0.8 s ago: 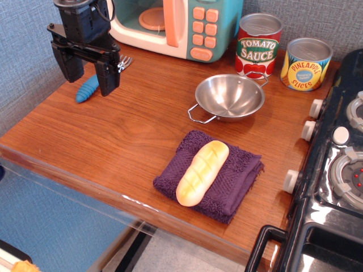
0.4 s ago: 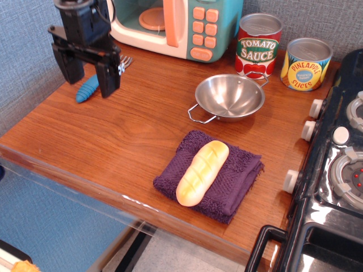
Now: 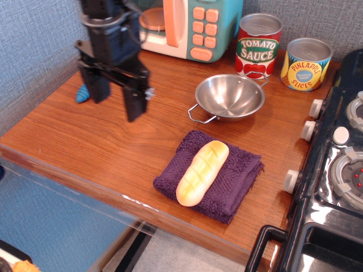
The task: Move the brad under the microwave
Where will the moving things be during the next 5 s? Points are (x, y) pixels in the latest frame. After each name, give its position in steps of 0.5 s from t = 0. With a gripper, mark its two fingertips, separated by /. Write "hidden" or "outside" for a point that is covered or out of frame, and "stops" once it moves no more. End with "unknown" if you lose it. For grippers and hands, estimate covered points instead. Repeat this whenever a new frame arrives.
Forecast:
toy bread loaf: (202, 173) (202, 173) (202, 175) (203, 174) (203, 174) (201, 169) (188, 98) (165, 79) (147, 70) (143, 73) (142, 75)
black robot gripper: (99, 101)/(134, 119) (130, 132)/(173, 154) (143, 167)/(188, 184) (154, 179)/(201, 196) (161, 189)/(209, 206) (169, 188)/(205, 202) (153, 118)/(187, 129) (138, 97)/(166, 105) (126, 85)/(151, 91) (123, 84)/(151, 92) (123, 82)/(155, 91)

